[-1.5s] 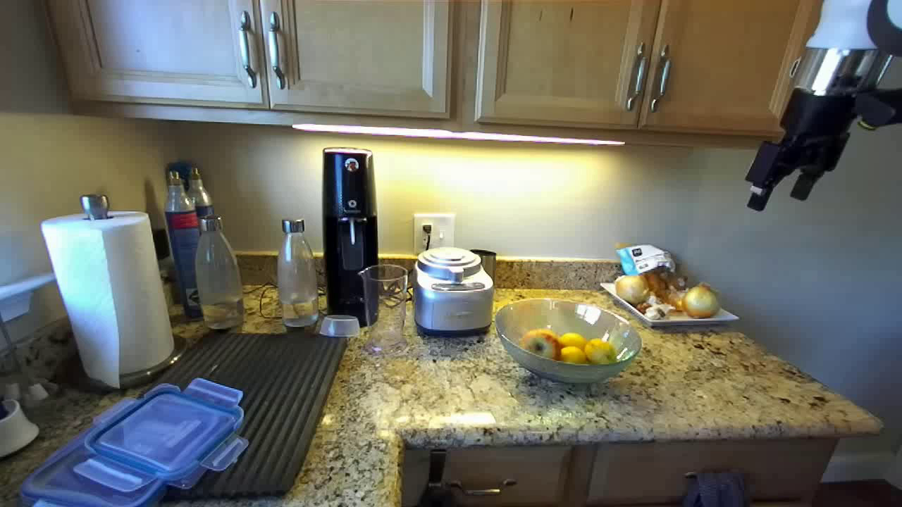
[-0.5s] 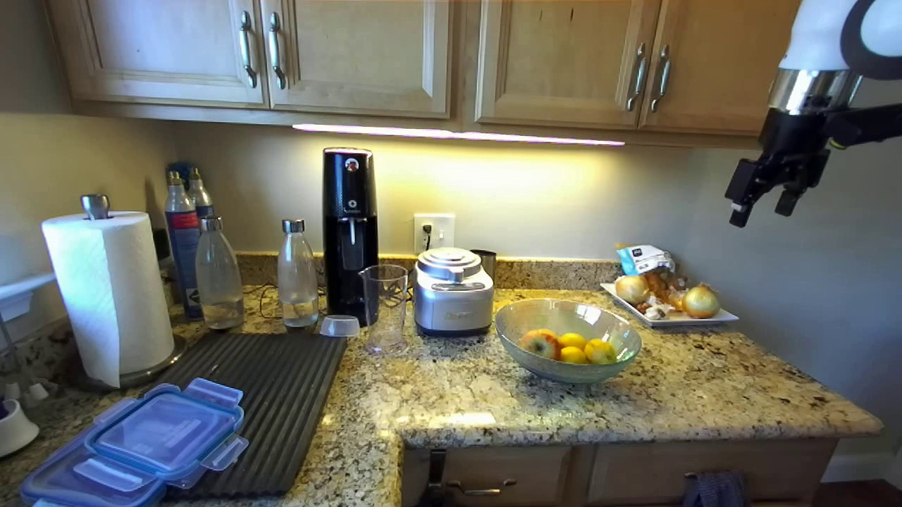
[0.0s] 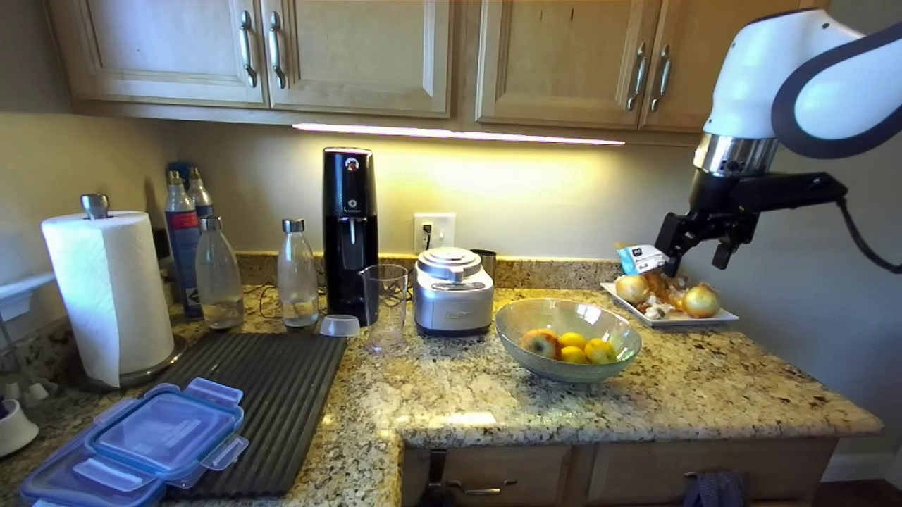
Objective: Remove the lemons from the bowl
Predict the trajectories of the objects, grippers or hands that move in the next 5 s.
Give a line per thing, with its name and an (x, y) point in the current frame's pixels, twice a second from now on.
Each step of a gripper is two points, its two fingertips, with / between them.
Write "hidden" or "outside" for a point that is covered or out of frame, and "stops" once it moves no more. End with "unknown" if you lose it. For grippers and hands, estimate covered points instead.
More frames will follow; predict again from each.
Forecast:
yellow lemon: (600, 352) (600, 352) (600, 352) (600, 352) (600, 352) (600, 352) (600, 352) (600, 352) (601, 352) (602, 349) (603, 306)
gripper: (716, 264)/(672, 272) (704, 271)/(660, 278) (685, 292)/(646, 302) (647, 307)/(618, 319) (630, 315)/(604, 328) (620, 315)/(596, 329) (614, 326)/(594, 343) (609, 338)/(590, 356) (605, 345)/(591, 360) (603, 346)/(592, 357) (601, 304)/(590, 314)

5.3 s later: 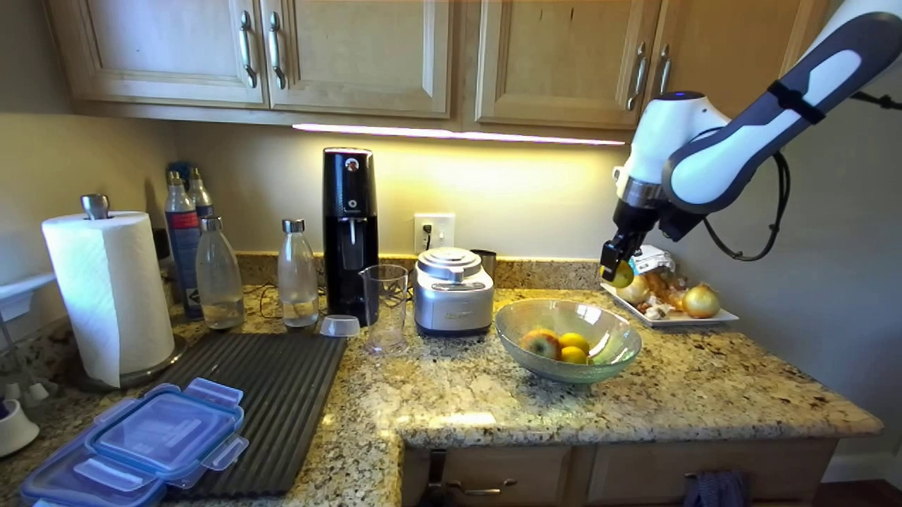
yellow lemon: (617, 275) (657, 283) (676, 317) (666, 343) (650, 353) (641, 354) stops
gripper: (618, 269)/(606, 279) (663, 276)/(647, 284) (685, 313)/(665, 319) (680, 337)/(657, 340) (681, 337)/(649, 341) (682, 301)/(646, 308) (659, 272)/(621, 278) (652, 273)/(613, 278) (647, 275)/(608, 280) (616, 291)/(580, 297) (599, 323)/(570, 332)

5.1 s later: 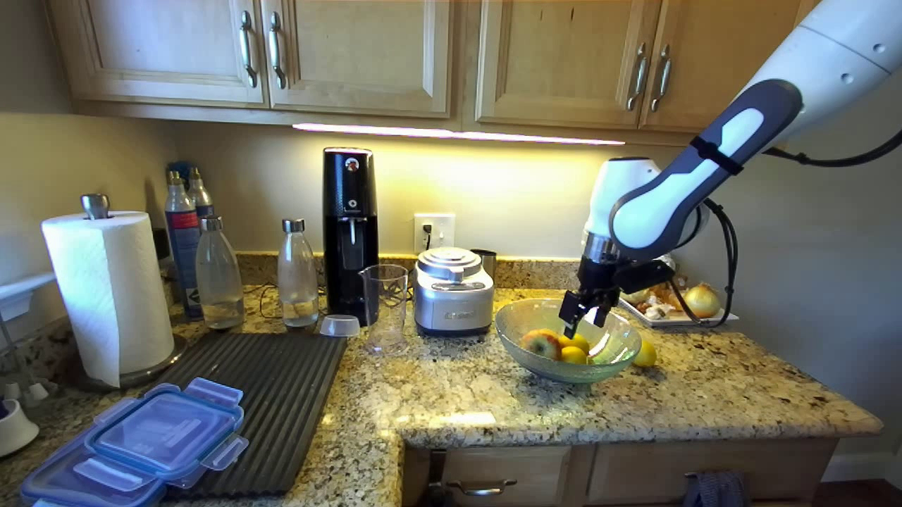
yellow lemon: (572, 358) (572, 358) (572, 358) (572, 358) (573, 358) (574, 358) (574, 352) (586, 327) (609, 285) (642, 295) (676, 314)
red-yellow apple: (541, 348) (541, 348) (541, 348) (541, 348) (541, 348) (541, 348) (542, 348) (548, 349) (561, 353) stops
gripper: (597, 326)/(570, 337) (594, 335)/(580, 350) (584, 342)/(581, 360) (574, 345)/(575, 364) (571, 349)/(572, 366) (572, 352)/(572, 364) (573, 353)/(573, 361) (583, 318)/(580, 325) (612, 275)/(605, 281) (660, 270)/(649, 275) (683, 308)/(670, 312)

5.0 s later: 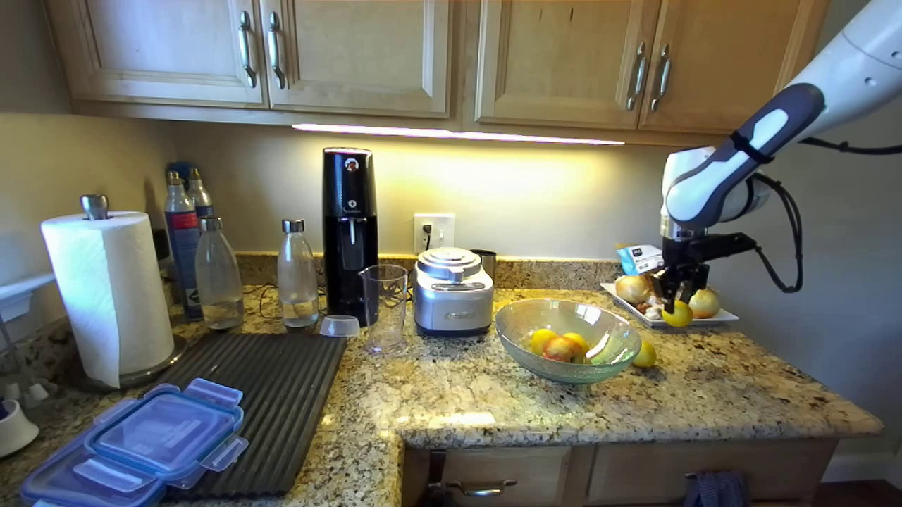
yellow lemon: (676, 314) (678, 345) (679, 351) stops
gripper: (683, 308)/(670, 312) (685, 340)/(671, 343) (680, 318)/(652, 327) (666, 284)/(636, 293) (630, 277)/(601, 286) (604, 291)/(571, 297) (589, 321)/(555, 327) (581, 340)/(546, 346) (583, 347)/(549, 354) stops

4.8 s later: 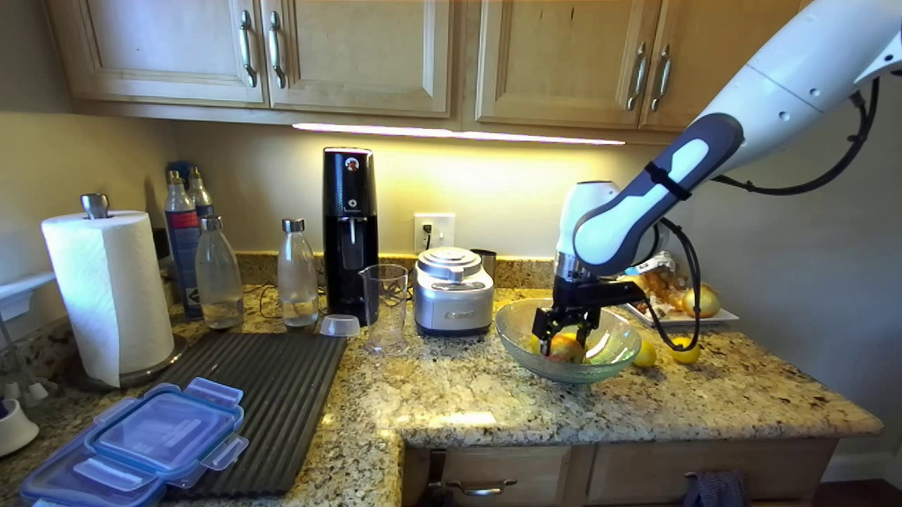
red-yellow apple: (564, 352) (565, 352) (567, 353) (568, 320) (574, 290) (612, 280) (645, 277) (646, 301) (646, 320) (645, 327) (644, 329)
gripper: (578, 348)/(546, 354) (579, 349)/(547, 356) (578, 351)/(548, 357) (575, 334)/(546, 337) (588, 283)/(558, 285) (629, 257)/(597, 259) (662, 275)/(629, 277) (662, 305)/(628, 305) (663, 319)/(629, 319) (662, 328)/(629, 328) (659, 312)/(623, 312)

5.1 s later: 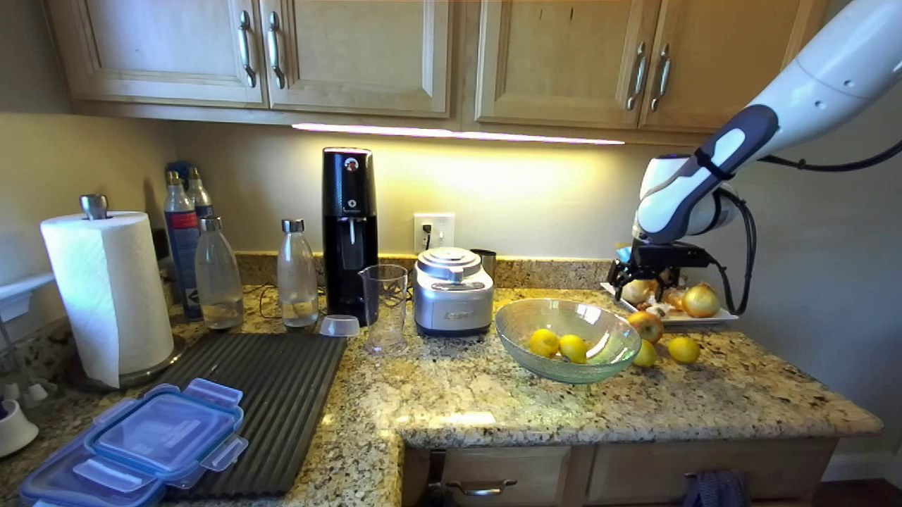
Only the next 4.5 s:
yellow lemon: (572, 348) (572, 348) (572, 348) (572, 348) (573, 349) (574, 351) (571, 348) (567, 323) (600, 302) (637, 283)
yellow lemon: (544, 342) (544, 342) (544, 342) (544, 342) (544, 342) (544, 342) (543, 342) (550, 344) (560, 346) (570, 348)
gripper: (656, 302)/(620, 301) (636, 272)/(601, 272) (605, 285)/(576, 292) (590, 311)/(569, 326) (581, 333)/(567, 352) (576, 339)/(566, 359) (570, 344)/(563, 357) (565, 321)/(558, 333) (589, 280)/(578, 289) (637, 265)/(621, 273)

